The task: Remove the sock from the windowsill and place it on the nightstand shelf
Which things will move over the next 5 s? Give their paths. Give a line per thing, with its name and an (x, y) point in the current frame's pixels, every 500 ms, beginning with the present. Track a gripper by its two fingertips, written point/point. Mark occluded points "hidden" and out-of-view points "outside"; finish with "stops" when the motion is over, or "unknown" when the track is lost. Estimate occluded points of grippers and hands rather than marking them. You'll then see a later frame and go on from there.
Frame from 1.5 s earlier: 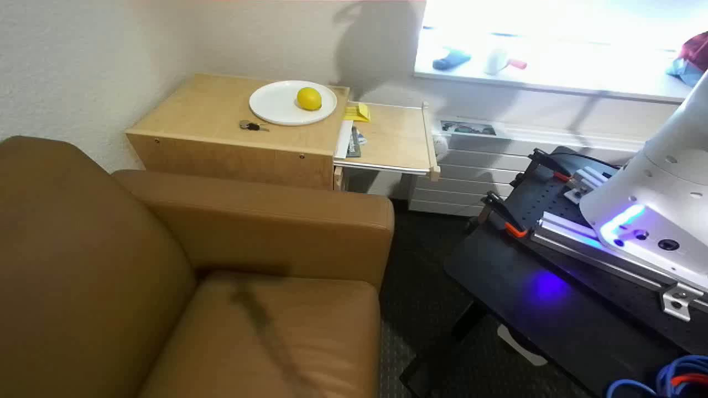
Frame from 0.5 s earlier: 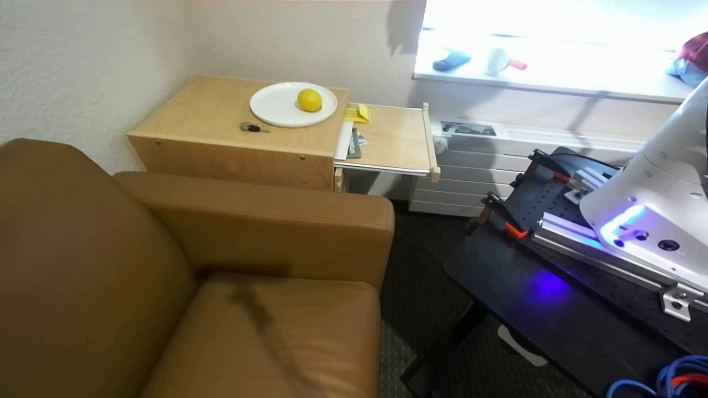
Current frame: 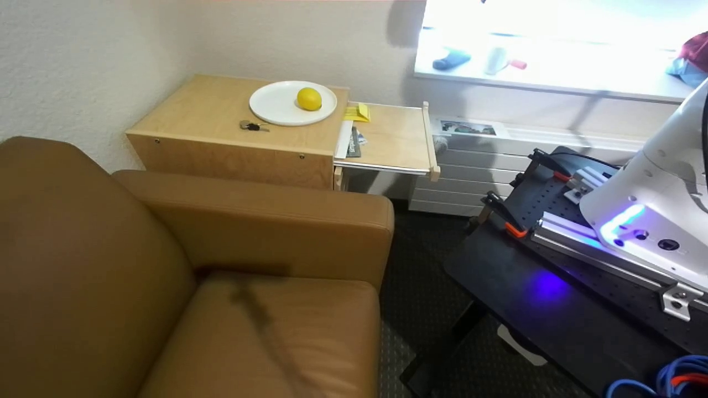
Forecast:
black robot gripper: outside outside outside (462, 22)/(490, 28) (454, 27)/(479, 35) (446, 33)/(468, 43) (451, 37)/(471, 46) (456, 42)/(476, 49) (452, 48)/(471, 54) (445, 53)/(462, 58) (442, 58)/(456, 62)

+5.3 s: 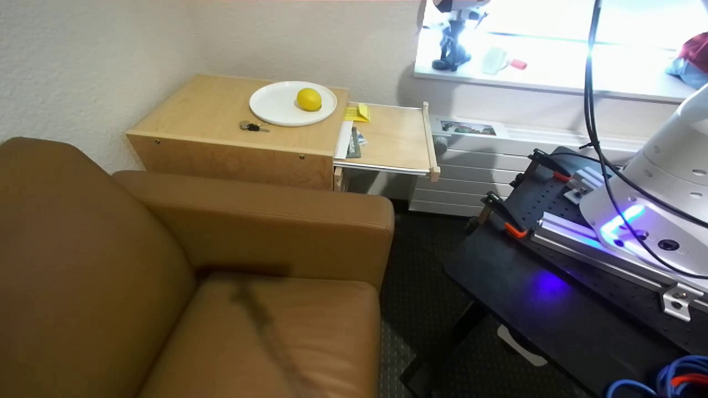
dark sock: (451, 60) (452, 58) (458, 45) (466, 32) (480, 12) (482, 2) hidden hidden hidden hidden hidden
black robot gripper: (447, 61)/(454, 63) (449, 56)/(453, 59) (460, 39)/(465, 41) (473, 20)/(477, 22) (486, 3)/(490, 6) outside outside outside outside outside outside

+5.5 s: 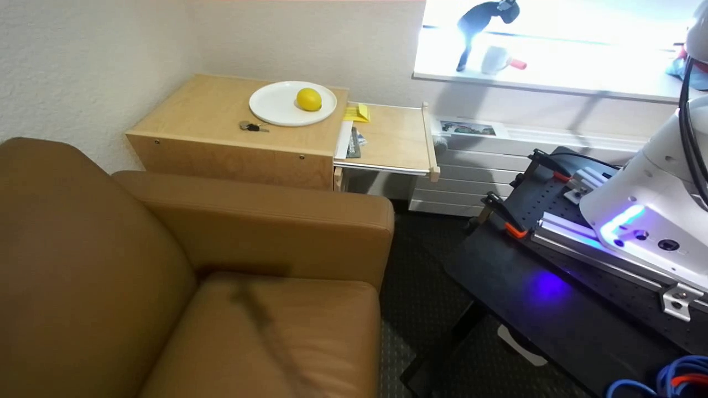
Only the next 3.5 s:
dark sock: (479, 27) (472, 40) (461, 49) (415, 64) (414, 92) (412, 96) (402, 84) (393, 72)
black robot gripper: (499, 8)/(503, 11) (490, 20)/(494, 24) (480, 20)/(485, 23) (431, 31)/(436, 35) (426, 55)/(430, 59) (426, 58)/(430, 62) (420, 50)/(424, 54) (414, 42)/(418, 45)

